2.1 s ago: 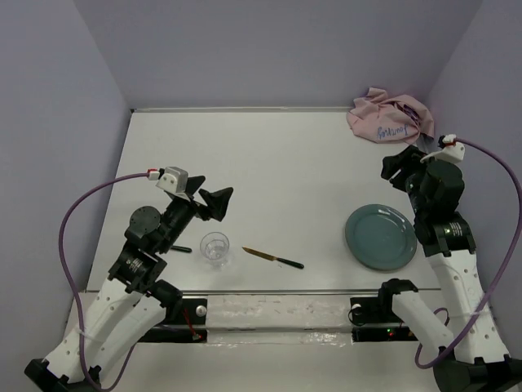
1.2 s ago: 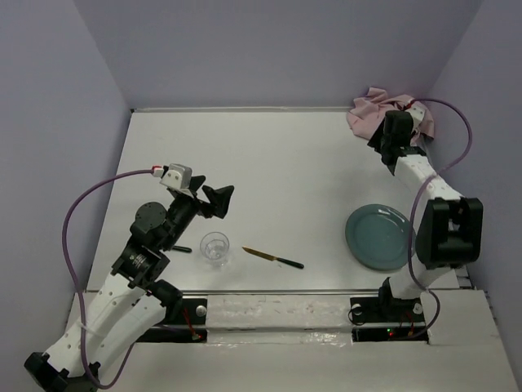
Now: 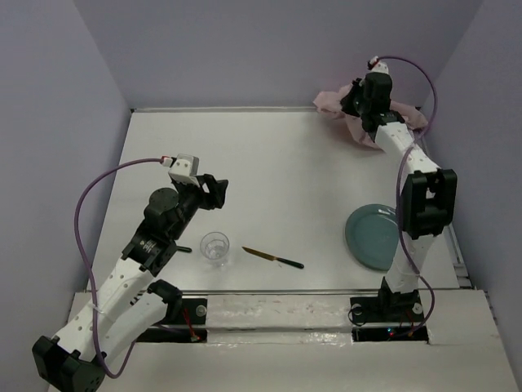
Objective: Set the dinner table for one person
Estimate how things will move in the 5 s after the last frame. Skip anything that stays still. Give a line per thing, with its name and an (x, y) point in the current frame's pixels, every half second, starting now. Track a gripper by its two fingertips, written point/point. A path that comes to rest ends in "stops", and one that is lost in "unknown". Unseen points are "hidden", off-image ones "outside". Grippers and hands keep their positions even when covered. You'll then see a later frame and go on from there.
pink cloth placemat: (369, 115) (281, 158) (281, 158) (281, 158) (281, 158) (281, 158) (281, 158) (280, 156) (277, 147) (276, 99) (260, 133)
robot's left gripper: (206, 176)/(226, 180) (197, 169)/(218, 167) (200, 169)/(216, 163) (195, 129)/(208, 123) (195, 131)/(207, 126) (197, 129)/(211, 123) (203, 131)/(212, 128) (208, 131)/(208, 131) (204, 96)/(204, 96) (178, 29)/(178, 29) (131, 48)/(131, 48)
robot's right gripper: (342, 101)/(342, 101) (276, 176)/(295, 176) (331, 158)/(333, 159) (346, 129)/(359, 134) (340, 120)/(353, 127) (336, 118)/(345, 124) (335, 121)/(337, 123) (335, 123)/(335, 123) (339, 114)/(339, 114) (363, 87)/(363, 87) (393, 85)/(393, 85)

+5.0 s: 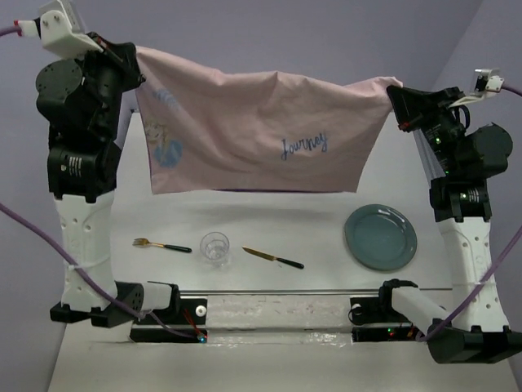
pink cloth placemat: (259, 129) (271, 175) (266, 174) (263, 164) (263, 163) (263, 163) (263, 163) (263, 163) (265, 166) (268, 171) (268, 174)
robot's left gripper: (131, 42)/(131, 42) (173, 90)/(173, 90) (191, 129)/(191, 129) (179, 118)/(196, 109) (171, 108)/(193, 98) (161, 145)/(180, 135) (167, 195)/(186, 186) (171, 202)/(186, 195) (181, 199)/(181, 199) (183, 214)/(185, 213) (171, 168)/(197, 159)
robot's right gripper: (392, 83)/(392, 83) (362, 101)/(362, 101) (332, 134)/(332, 134) (329, 115)/(340, 121) (315, 123)/(319, 124) (318, 178)/(328, 180) (338, 185)/(349, 189) (342, 192)/(349, 195) (350, 200)/(350, 200) (355, 201)/(356, 202) (343, 176)/(358, 183)

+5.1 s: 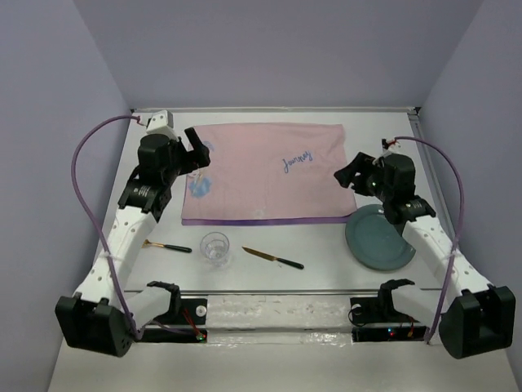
clear drinking glass: (215, 248) (215, 248) (218, 241) (260, 175) (321, 118) (329, 133) stops
robot's left gripper: (179, 156)/(205, 149) (160, 156)/(191, 157) (170, 169)/(199, 172) (163, 173)/(193, 174) (167, 174)/(198, 175) (172, 173)/(202, 173) (199, 171)/(227, 174) (293, 218)/(309, 223) (334, 243)/(348, 244) (346, 239)/(357, 237) (356, 232)/(356, 232)
robot's right gripper: (333, 174)/(348, 178) (234, 225)/(248, 217) (225, 235)/(225, 235) (283, 139)/(283, 139) (340, 115)/(340, 115) (342, 130)/(342, 130) (332, 128)/(350, 132) (354, 109)/(373, 113) (351, 152)/(366, 153) (349, 159)/(364, 160) (349, 167)/(363, 167)

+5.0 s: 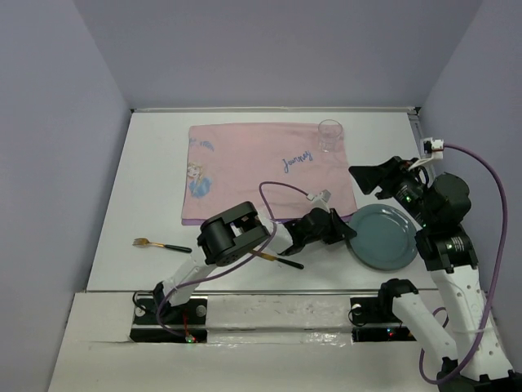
teal plate: (383, 237) (374, 232) (326, 198) (270, 160) (264, 169) (261, 171) stops
robot's left gripper: (354, 234)/(355, 233) (352, 229)/(352, 229) (304, 191)/(304, 191) (242, 165)/(242, 165) (241, 168)/(241, 168) (234, 174)/(240, 166) (211, 175)/(225, 161) (167, 158)/(187, 147) (149, 142)/(179, 136) (135, 154)/(168, 150) (141, 157)/(174, 153)
robot's right gripper: (350, 166)/(363, 166) (351, 166)/(365, 167) (356, 165)/(371, 165) (346, 173)/(361, 174) (339, 181)/(353, 183) (333, 186)/(347, 188) (301, 212)/(316, 209) (271, 254)/(286, 244) (199, 245)/(208, 232) (176, 249)/(186, 231) (178, 250)/(178, 250)

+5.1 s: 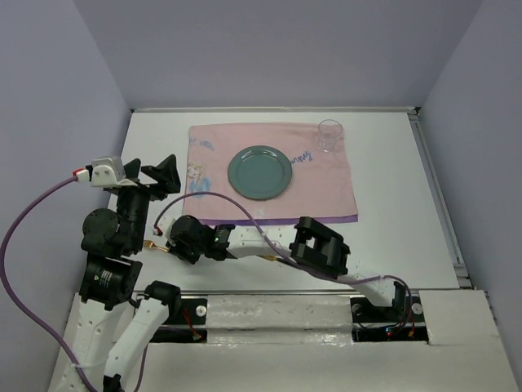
gold fork with dark handle: (168, 250) (194, 220) (223, 181) (232, 172) (236, 171) (233, 175) (229, 178) (223, 165) (214, 163) (212, 170) (213, 168)
robot's left gripper: (140, 157)/(173, 153) (158, 155)/(188, 152) (208, 185)/(223, 182) (221, 185)/(231, 182) (222, 183)/(231, 182) (232, 180)/(237, 179) (237, 181)/(238, 181) (226, 163)/(226, 163) (214, 170)/(215, 170) stops
robot's right gripper: (181, 254)/(181, 254) (215, 203)/(215, 203) (232, 196)/(232, 196) (235, 190)/(235, 190) (244, 187)/(244, 187) (239, 193)/(239, 193) (237, 194)/(237, 194) (243, 200)/(243, 200) (277, 211)/(286, 206) (286, 222)/(297, 217) (287, 226)/(298, 220)

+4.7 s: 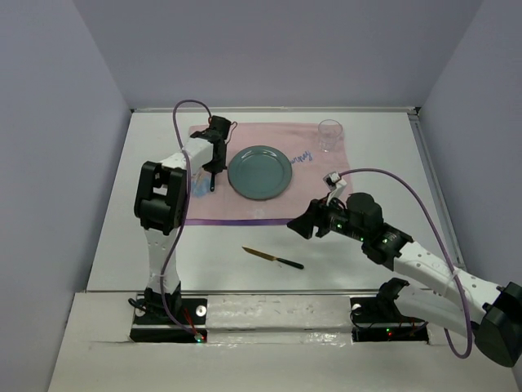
gold knife with dark handle: (273, 258) (273, 258) (273, 258) (273, 258) (273, 258) (273, 258) (276, 239) (281, 172) (308, 163) stops
robot's left gripper: (214, 172)/(215, 172) (214, 174)/(215, 174) (203, 170)/(223, 172) (189, 131)/(217, 129) (190, 167)/(217, 167) (191, 168)/(217, 172) (191, 168)/(218, 174) (189, 167)/(217, 173) (191, 168)/(219, 174) stops
robot's right gripper: (286, 224)/(297, 219) (287, 227)/(298, 221) (291, 225)/(303, 219) (298, 228)/(310, 222) (292, 254)/(305, 249) (286, 262)/(297, 255) (284, 266)/(284, 266) (287, 183)/(287, 183) (313, 175)/(313, 175) (312, 179)/(312, 179) (308, 177)/(315, 177)

